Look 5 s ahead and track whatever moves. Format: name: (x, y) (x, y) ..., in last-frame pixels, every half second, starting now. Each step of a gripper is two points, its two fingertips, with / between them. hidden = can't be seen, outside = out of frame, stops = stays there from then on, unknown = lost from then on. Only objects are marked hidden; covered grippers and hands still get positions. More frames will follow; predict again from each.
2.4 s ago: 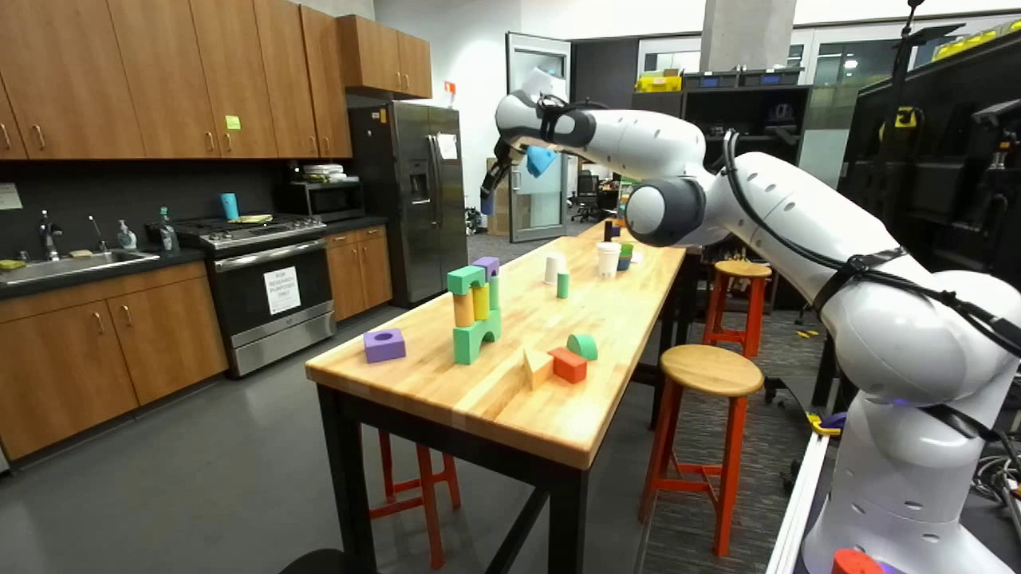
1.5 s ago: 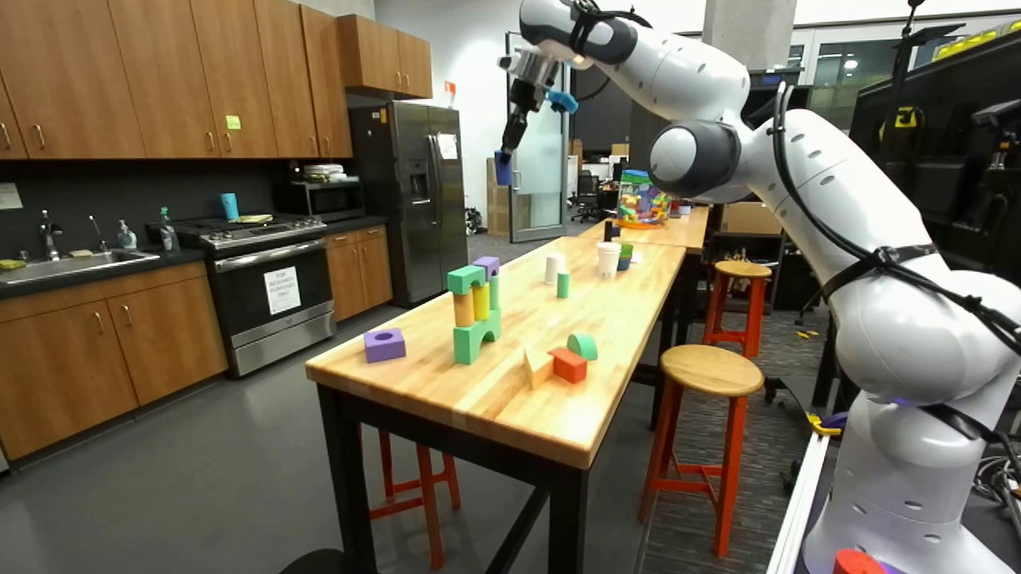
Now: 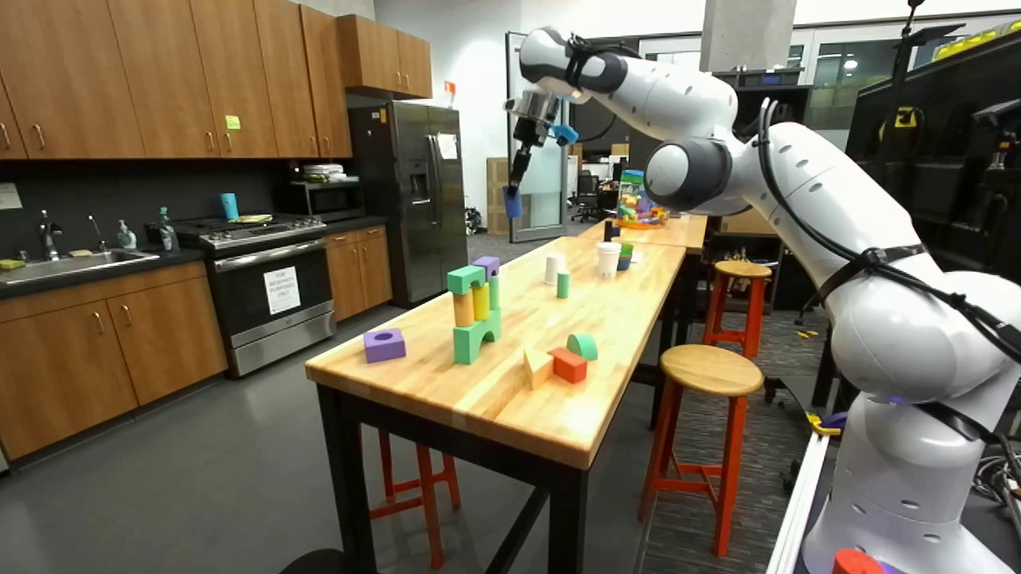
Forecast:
blue cylinder block: (512, 201) (514, 199) (490, 202) (479, 210) (474, 220) (469, 228) (460, 230) (455, 234) (456, 239) stops
gripper: (512, 194)/(511, 195) (513, 193)/(516, 193) (490, 195)/(496, 195) (473, 203)/(481, 203) (470, 212)/(479, 212) (464, 222)/(476, 222) (452, 223)/(469, 223) (446, 227)/(464, 226) (447, 232)/(465, 231) stops

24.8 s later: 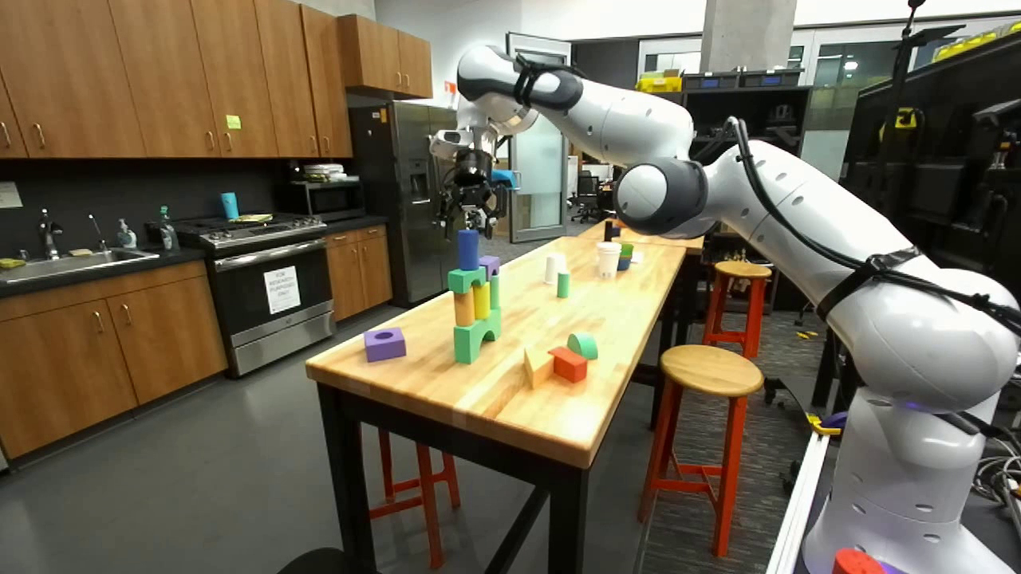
gripper: (450, 240)/(487, 238) (454, 231)/(495, 227) (462, 193)/(498, 189) (489, 179)/(511, 178) (485, 180)/(506, 179) (469, 175)/(473, 176) (467, 162)/(457, 162) (479, 145)/(459, 146) (478, 155)/(457, 156) (500, 186)/(475, 185) (520, 210)/(493, 208)

